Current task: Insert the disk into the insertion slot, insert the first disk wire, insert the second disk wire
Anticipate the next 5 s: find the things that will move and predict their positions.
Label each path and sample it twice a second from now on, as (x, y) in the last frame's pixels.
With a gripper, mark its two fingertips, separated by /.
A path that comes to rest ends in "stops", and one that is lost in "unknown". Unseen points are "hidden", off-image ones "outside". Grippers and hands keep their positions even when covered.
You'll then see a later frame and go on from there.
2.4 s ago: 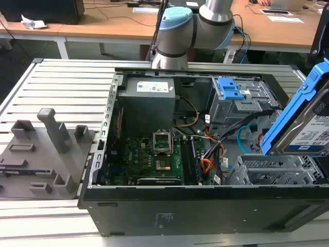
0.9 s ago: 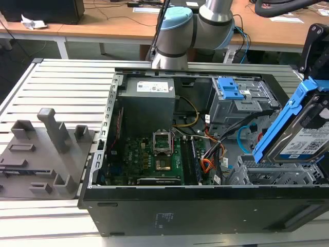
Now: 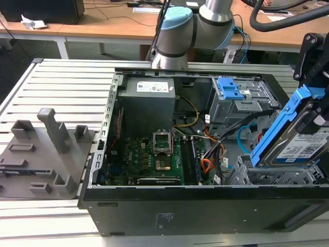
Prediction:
hard disk in blue caddy: (301, 130) (298, 130) (294, 131) (291, 132) (288, 135) (285, 138) (284, 141) (282, 142) (281, 144) (281, 146) (272, 158)
gripper: (294, 117)/(303, 132) (289, 121)/(298, 135) (285, 117)/(294, 131) (284, 120)/(292, 133) (281, 124)/(288, 138) (278, 128)/(286, 141) (278, 129)/(285, 142) (276, 131)/(284, 144) (274, 134)/(281, 147) stops

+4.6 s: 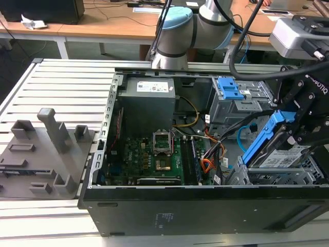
hard disk in blue caddy: (281, 146) (270, 162) (264, 171) stops
gripper: (274, 134)/(281, 147) (273, 132)/(282, 149) (275, 137)/(279, 145) (277, 141)/(277, 141) (277, 141)/(277, 141) (275, 146)/(275, 146) (274, 150)/(274, 150) (274, 153)/(274, 153) stops

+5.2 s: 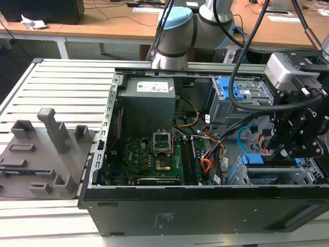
red and orange power cable: (263, 142) (263, 142) (263, 142) (263, 142) (263, 142) (262, 142) (262, 142) (263, 144) (265, 147) (267, 148) (268, 149)
gripper: (272, 150)/(276, 157) (268, 140)/(273, 149) (262, 126)/(266, 134) (265, 126)/(269, 134) (264, 128)/(268, 135) (266, 130)/(267, 133) (266, 131)/(267, 133) (269, 137)/(270, 139) (274, 145)/(275, 148) (277, 149)/(278, 152) (280, 151)/(281, 154)

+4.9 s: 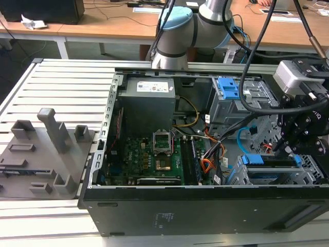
gripper: (279, 151)/(281, 154) (280, 151)/(281, 154) (280, 152)/(282, 155) (279, 154)/(281, 157) (279, 154)/(281, 157) (279, 154)/(281, 158) (282, 148)/(285, 154) (288, 140)/(292, 146) (288, 140)/(292, 146) (290, 143)/(290, 143) (290, 143)/(290, 143)

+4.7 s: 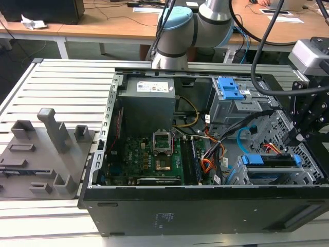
gripper: (290, 143)/(290, 143) (287, 143)/(287, 143) (279, 144)/(280, 145) (279, 144)/(280, 145) (279, 144)/(279, 145) (277, 140)/(282, 149) (277, 140)/(282, 150) (276, 141)/(283, 150) (276, 142)/(284, 150) stops

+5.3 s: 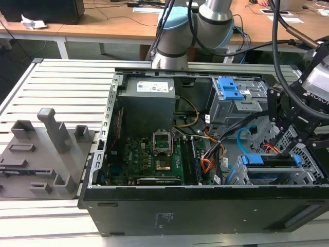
gripper: (276, 144)/(287, 151) (276, 144)/(287, 151) (273, 142)/(290, 152) (267, 131)/(284, 142) (261, 123)/(278, 133) (253, 122)/(269, 132) (250, 124)/(265, 134) (249, 126)/(264, 137) (248, 128)/(263, 139) (250, 130)/(260, 138) (254, 133)/(257, 135)

